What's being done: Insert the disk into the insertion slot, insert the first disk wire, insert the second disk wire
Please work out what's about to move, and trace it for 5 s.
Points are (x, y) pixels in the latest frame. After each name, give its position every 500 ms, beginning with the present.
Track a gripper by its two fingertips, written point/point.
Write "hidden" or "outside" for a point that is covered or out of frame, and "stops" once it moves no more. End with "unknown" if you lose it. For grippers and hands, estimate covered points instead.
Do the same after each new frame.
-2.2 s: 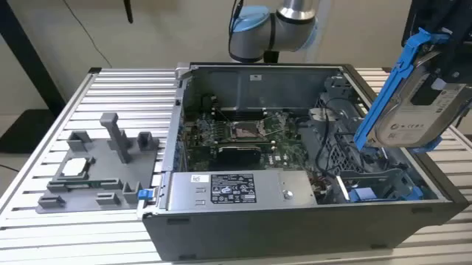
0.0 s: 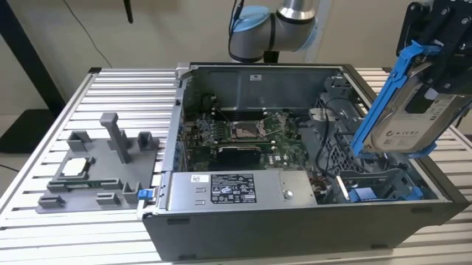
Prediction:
hard disk in blue caddy: (417, 105) (416, 108) (415, 110) (414, 110) (414, 111) (414, 111) (414, 112) (413, 113) (410, 117) (408, 120) (407, 122)
black Robotiq gripper: (416, 110)/(412, 102) (414, 113)/(411, 104) (413, 115)/(409, 106) (412, 116)/(409, 107) (411, 116)/(408, 107) (411, 116)/(407, 107) (411, 117)/(407, 108) (410, 119)/(406, 110) (407, 122)/(403, 113) (405, 125)/(402, 116) (403, 128)/(399, 119)

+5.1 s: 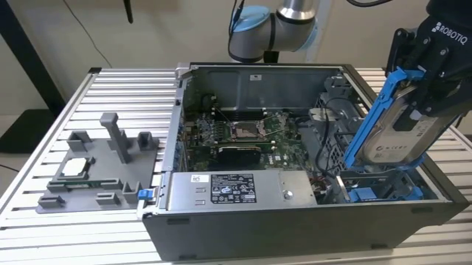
hard disk in blue caddy: (406, 123) (406, 123) (406, 124) (405, 125) (405, 126) (404, 127) (403, 128) (402, 130) (401, 132) (400, 136) (398, 140)
black Robotiq gripper: (403, 128)/(399, 119) (403, 129)/(399, 120) (402, 130)/(398, 121) (401, 130)/(397, 122) (400, 131)/(396, 123) (399, 132)/(396, 124) (399, 133)/(395, 125) (398, 135)/(394, 126) (398, 138)/(394, 129) (397, 141)/(394, 132) (397, 145)/(393, 137)

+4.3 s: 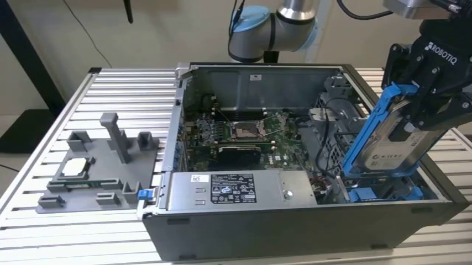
hard disk in blue caddy: (400, 134) (398, 138) (396, 142) (394, 146) (392, 150) (389, 154) (386, 157) (385, 158) (384, 159) (378, 169) (372, 179)
black Robotiq gripper: (398, 139)/(394, 130) (397, 144)/(393, 135) (396, 148)/(393, 139) (395, 153)/(391, 144) (392, 157)/(388, 148) (389, 160)/(385, 152) (386, 163)/(383, 154) (386, 164)/(382, 155) (385, 166)/(381, 157) (387, 164)/(381, 152) (389, 162)/(380, 147)

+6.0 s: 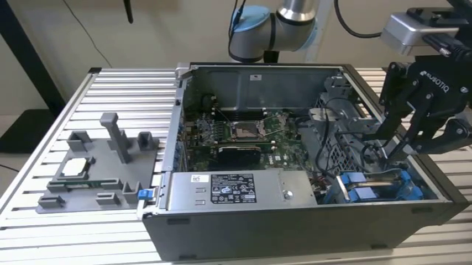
black Robotiq gripper: (392, 159)/(379, 138) (392, 154)/(378, 134) (391, 150)/(377, 130) (388, 146)/(375, 126) (381, 142)/(369, 122) (376, 137)/(368, 125) (373, 136)/(367, 128) (372, 138)/(367, 130) (372, 140)/(368, 133) (375, 142)/(371, 136) (379, 145)/(375, 139)

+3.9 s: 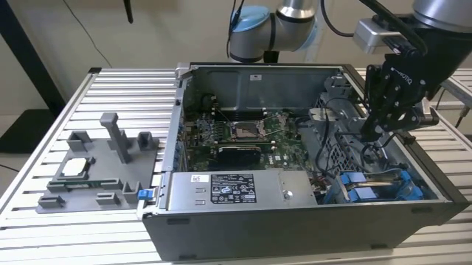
black disk wire with connector: (358, 137) (360, 138) (362, 138) (364, 139) (365, 140) (368, 142) (372, 144) (375, 146) stops
black Robotiq gripper: (371, 139)/(367, 132) (374, 142)/(371, 135) (378, 145)/(374, 138) (381, 148)/(378, 141) (385, 150)/(381, 144) (391, 155)/(387, 148) (397, 159)/(393, 153) (403, 164)/(399, 157) (405, 165)/(401, 159) stops

